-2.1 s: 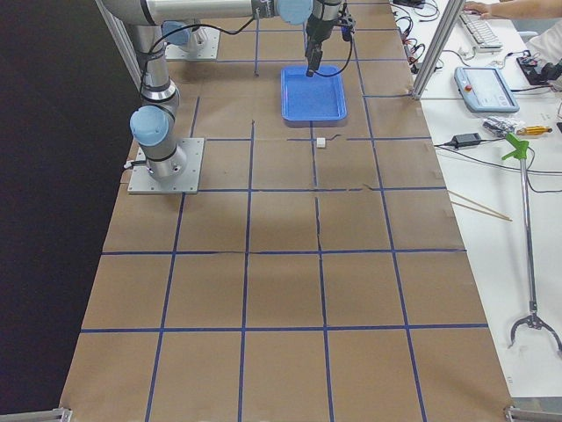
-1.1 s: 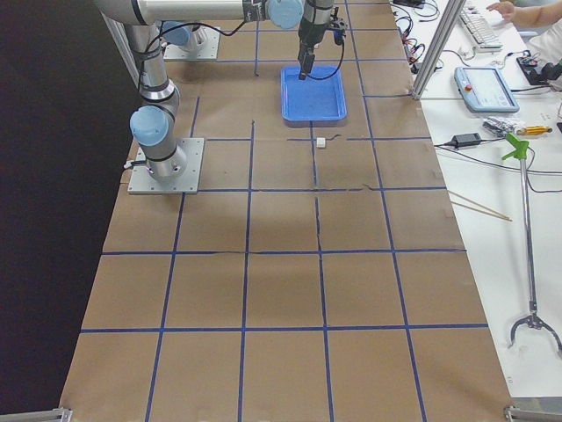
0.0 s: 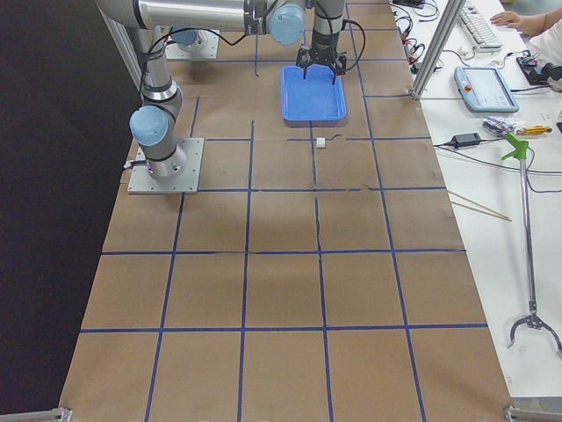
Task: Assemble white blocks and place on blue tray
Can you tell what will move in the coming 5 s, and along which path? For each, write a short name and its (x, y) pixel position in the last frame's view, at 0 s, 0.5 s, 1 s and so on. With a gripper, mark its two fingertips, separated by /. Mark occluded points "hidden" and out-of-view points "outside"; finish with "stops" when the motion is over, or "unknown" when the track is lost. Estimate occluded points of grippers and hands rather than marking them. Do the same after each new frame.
small white block: hidden hidden (314, 44) (315, 43) (316, 42) (317, 48) (313, 61) (306, 76) (306, 82) (307, 85) (307, 88)
robot's left gripper: outside/(309, 10) (318, 20)/(318, 31) (319, 35)/(317, 46) (316, 41)/(315, 49) (317, 42)/(316, 46) (321, 44)/(318, 48) (316, 64)/(310, 66) (310, 78)/(303, 79) (311, 90)/(304, 90) (314, 90)/(301, 91) (312, 74)/(294, 76)
robot's right gripper: (306, 78)/(332, 84) (312, 103)/(338, 104) (317, 119)/(341, 119) (315, 130)/(337, 131) (311, 136)/(333, 136) (309, 141)/(331, 140) (310, 144)/(330, 144) (311, 144)/(329, 144) (315, 144)/(326, 144) (318, 144)/(326, 144) (326, 139)/(334, 138)

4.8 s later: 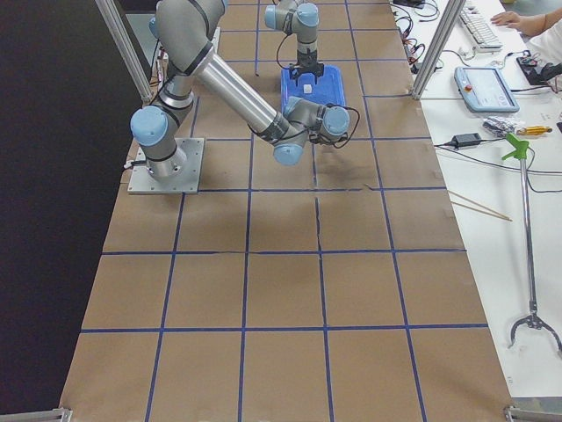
small white block: hidden hidden hidden (318, 89) (314, 92) (310, 96) stops
robot's left gripper: (315, 82)/(297, 84) (306, 53)/(288, 55) (300, 21)/(281, 23) outside/(286, 6) outside outside stops
robot's right gripper: (322, 142)/(331, 142) (327, 130)/(336, 130) (321, 101)/(329, 101) (314, 91)/(322, 91) (308, 97)/(316, 96) (304, 99)/(311, 98) stops

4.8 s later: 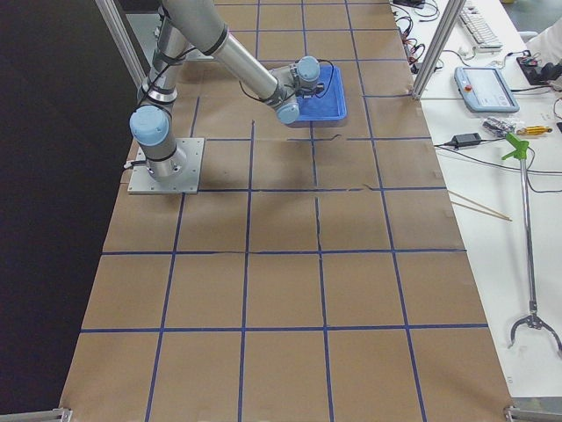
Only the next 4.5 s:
robot's right gripper: (304, 96)/(311, 95) (305, 96)/(312, 95) (305, 95)/(312, 95) (303, 95)/(315, 94) (302, 95)/(317, 93) (304, 90)/(325, 90) (303, 78)/(321, 90) (303, 67)/(309, 85) (295, 51)/(296, 70) (293, 50)/(294, 68)

